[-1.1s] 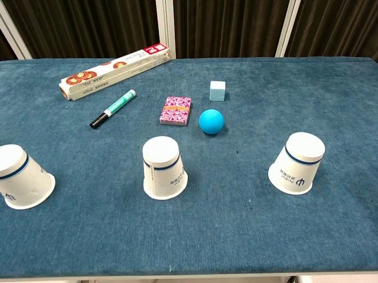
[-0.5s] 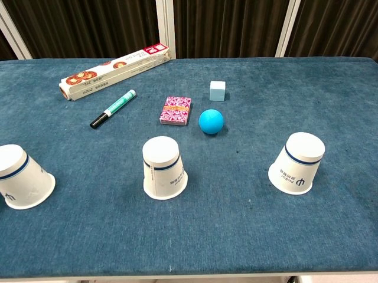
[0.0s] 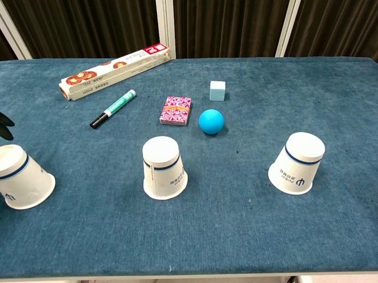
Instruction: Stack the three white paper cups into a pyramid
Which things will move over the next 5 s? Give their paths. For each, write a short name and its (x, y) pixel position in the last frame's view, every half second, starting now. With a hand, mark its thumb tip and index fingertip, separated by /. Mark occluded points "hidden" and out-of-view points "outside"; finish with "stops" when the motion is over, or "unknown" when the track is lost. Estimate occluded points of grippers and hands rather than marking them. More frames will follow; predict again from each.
white paper cup with blue stripe: (22, 177) (36, 171) (79, 160) (113, 162) (117, 169) stops
white paper cup with blue stripe: (297, 164) (297, 164) (297, 164) (297, 164) (297, 164) (297, 164) (297, 164) (297, 162) (236, 111) (148, 111) (126, 124)
left robot hand: (0, 177)/(12, 139) (12, 172)/(31, 139) (54, 160)/(75, 129) (90, 163)/(113, 130) (90, 177)/(124, 133) (24, 142)/(53, 88) outside outside outside outside outside
right robot hand: outside outside outside outside outside (372, 174)/(319, 101) (322, 164)/(279, 122) (313, 164)/(283, 141) (254, 112)/(222, 85) (163, 109)/(128, 85) (137, 119)/(101, 92)

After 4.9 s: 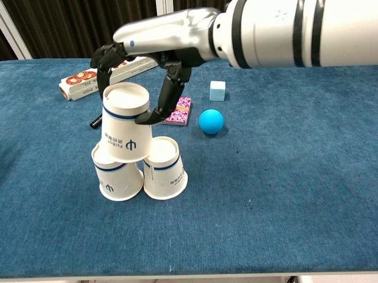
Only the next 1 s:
white paper cup with blue stripe: (126, 123) (123, 128) (122, 130)
right robot hand: (136, 120)/(103, 98) (141, 112)/(94, 68) (267, 90)/(233, 31)

